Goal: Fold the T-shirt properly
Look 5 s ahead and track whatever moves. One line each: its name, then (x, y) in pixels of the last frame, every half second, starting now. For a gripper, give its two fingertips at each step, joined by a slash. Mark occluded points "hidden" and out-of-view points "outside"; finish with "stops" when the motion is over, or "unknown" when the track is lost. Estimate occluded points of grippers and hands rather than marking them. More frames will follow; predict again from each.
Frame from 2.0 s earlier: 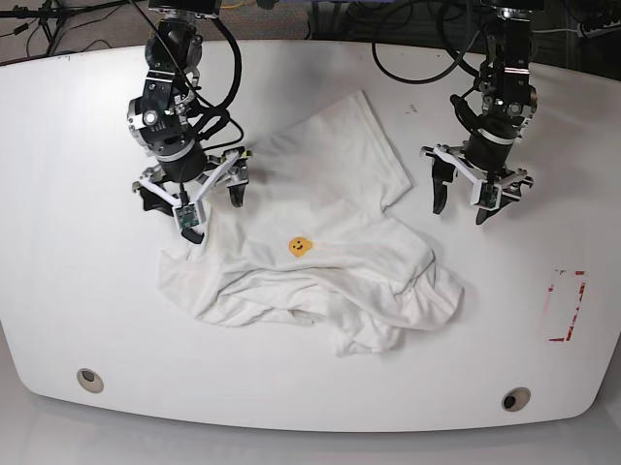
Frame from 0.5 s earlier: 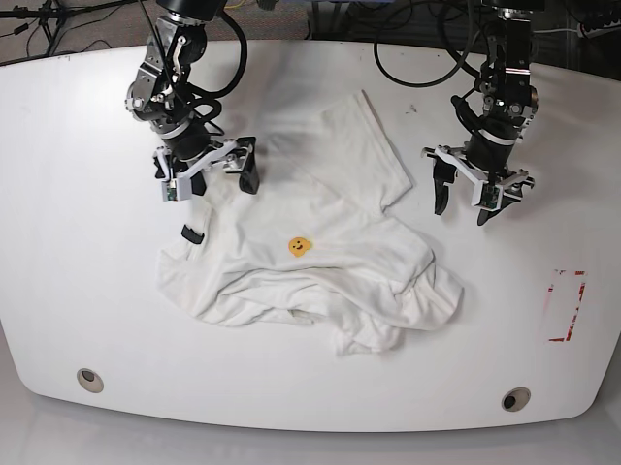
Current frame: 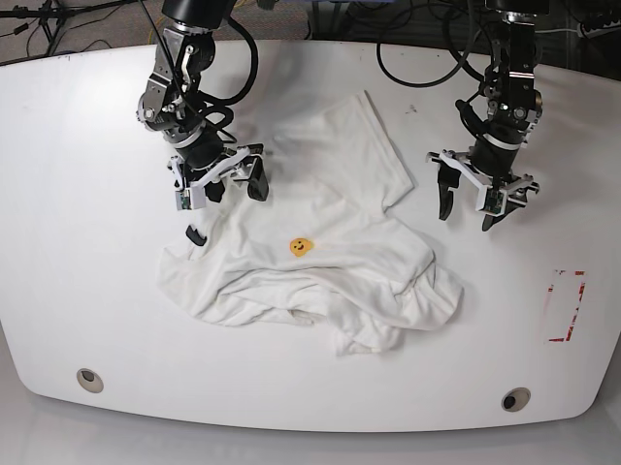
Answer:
white printed T-shirt: (311, 237) (313, 237) (303, 220) (288, 199) (274, 192) (246, 187) (244, 187) (243, 187) (243, 187) (246, 187) (258, 189)
robot's left gripper: (484, 236)/(448, 226) (506, 272)/(462, 265) (508, 294)/(455, 291) (499, 286)/(448, 285) (488, 277)/(438, 276) (480, 269)/(430, 266) (453, 270)/(404, 262) (422, 261)/(374, 250) (405, 256)/(378, 250) (388, 252)/(386, 251) (420, 263)/(418, 262)
robot's right gripper: (260, 196)/(225, 196) (243, 194)/(241, 194) (223, 162)/(220, 162) (191, 144)/(188, 144) (173, 142)/(171, 142) (127, 139)/(124, 139) (129, 138)/(127, 138) (133, 137)/(131, 137) (133, 140)/(131, 141) (140, 141)/(138, 141) (143, 161)/(141, 161)

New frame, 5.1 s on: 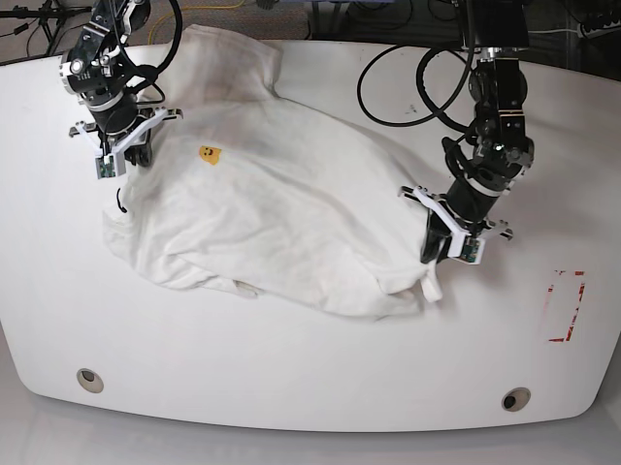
white printed T-shirt: (260, 189) (291, 223) (303, 303) (315, 383) (317, 424) (309, 365) (323, 257) (335, 193) (335, 184) (336, 177) (340, 172)
robot's left gripper: (435, 270)/(432, 269) (495, 307)/(491, 306) (520, 384)/(517, 384) outside outside (554, 391)/(551, 391) (527, 241)/(524, 240) (522, 163)/(520, 162) (532, 150)/(521, 146) (552, 144)/(509, 126) (570, 132)/(527, 113)
robot's right gripper: (144, 169)/(142, 169) (135, 224)/(132, 225) (123, 323)/(120, 323) (103, 432)/(101, 432) outside (83, 370)/(80, 371) (121, 215)/(119, 215) (150, 137)/(148, 138) (156, 118)/(154, 119) (162, 107)/(141, 115) (174, 108)/(141, 120)

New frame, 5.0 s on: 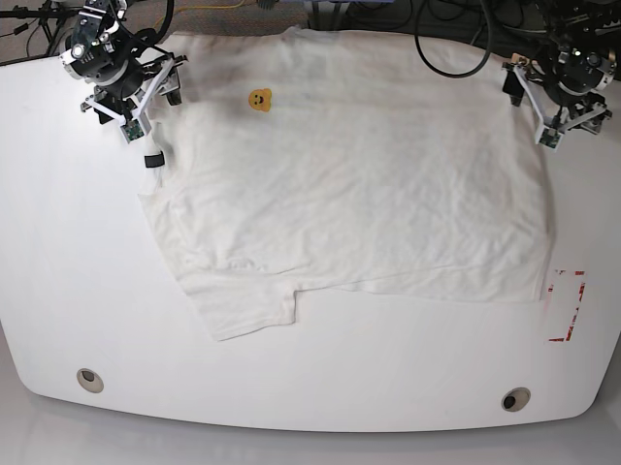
robot's left gripper: (570, 132)/(527, 113) (598, 192)/(551, 180) (605, 261)/(558, 256) (565, 291)/(521, 287) (555, 285)/(512, 282) (569, 293)/(529, 294) (569, 292)/(534, 301) (556, 284)/(521, 291) (539, 284)/(503, 289) (542, 278)/(506, 282) (529, 278)/(502, 280)
robot's right gripper: (174, 108)/(141, 120) (167, 149)/(133, 159) (159, 216)/(128, 220) (155, 239)/(127, 237) (190, 241)/(162, 240) (200, 243)/(184, 243) (193, 241)/(191, 241) stops

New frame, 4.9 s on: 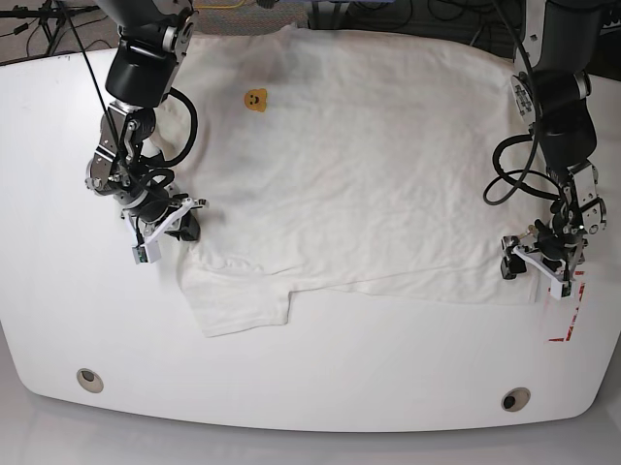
white printed T-shirt: (340, 172) (340, 172) (339, 170) (339, 171) (331, 219) (321, 330) (325, 387) (325, 344) (325, 302) (325, 246) (315, 223)
robot's left gripper: (539, 277)/(505, 281) (502, 279)/(491, 280) (498, 274)/(496, 274) (522, 294)/(520, 294) (525, 350)/(522, 349) (559, 443)/(557, 443) outside outside (552, 366)/(550, 366) (536, 275)/(533, 275) (534, 214)/(532, 214)
robot's right gripper: (193, 241)/(191, 241) (193, 241)/(191, 241) (189, 241)/(187, 241) (175, 256)/(172, 256) (142, 299)/(139, 299) (92, 401)/(89, 401) outside (65, 428)/(62, 429) (105, 296)/(102, 297) (139, 215)/(136, 216) (150, 169)/(148, 169)

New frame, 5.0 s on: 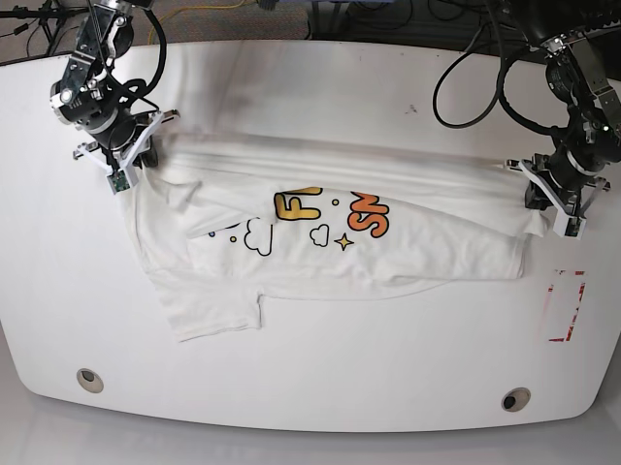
white printed T-shirt: (315, 223) (315, 205) (316, 188) (318, 172) stops
robot's left gripper: (534, 214)/(532, 214) (529, 181)/(527, 181) (532, 158)/(530, 158) (556, 158)/(515, 148) (563, 191)/(519, 173) (561, 188)/(517, 174) (591, 252)/(546, 243) (597, 265)/(551, 258) (607, 260)/(563, 257) (570, 273)/(532, 273) (545, 262)/(510, 267)
robot's right gripper: (150, 169)/(148, 169) (151, 145)/(148, 146) (158, 116)/(156, 117) (185, 94)/(140, 109) (192, 125)/(142, 141) (181, 163)/(148, 171) (165, 226)/(121, 232) (164, 253)/(126, 249) (200, 258)/(163, 257) (186, 252)/(184, 252) (192, 252)/(190, 252)

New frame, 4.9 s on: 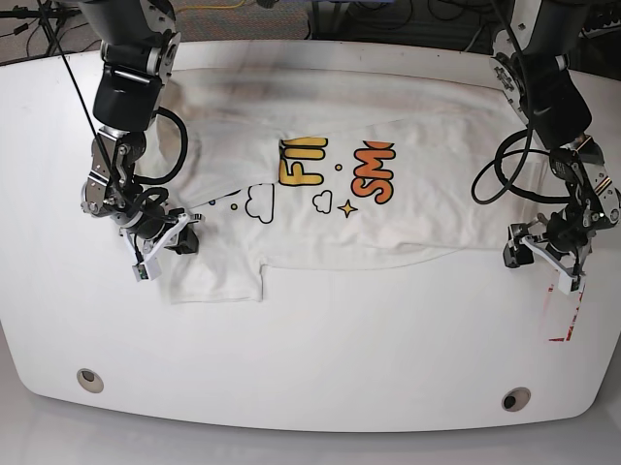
white printed T-shirt: (322, 172) (322, 172) (327, 174) (335, 185) (335, 179) (333, 176) stops
robot's left gripper: (547, 265)/(512, 270) (527, 253)/(501, 255) (512, 252)/(511, 252) (536, 285)/(534, 285) (534, 278)/(532, 278) (531, 273)/(524, 273) (528, 274)/(520, 272) (537, 277)/(505, 267) (555, 296)/(521, 298) (526, 301)/(496, 310) (527, 291)/(497, 298)
robot's right gripper: (192, 252)/(190, 252) (192, 253)/(190, 253) (189, 254)/(187, 255) (182, 256)/(179, 257) (174, 246)/(171, 247) (174, 242)/(172, 243) (175, 226)/(173, 227) (177, 213)/(174, 215) (185, 214)/(182, 216) stops

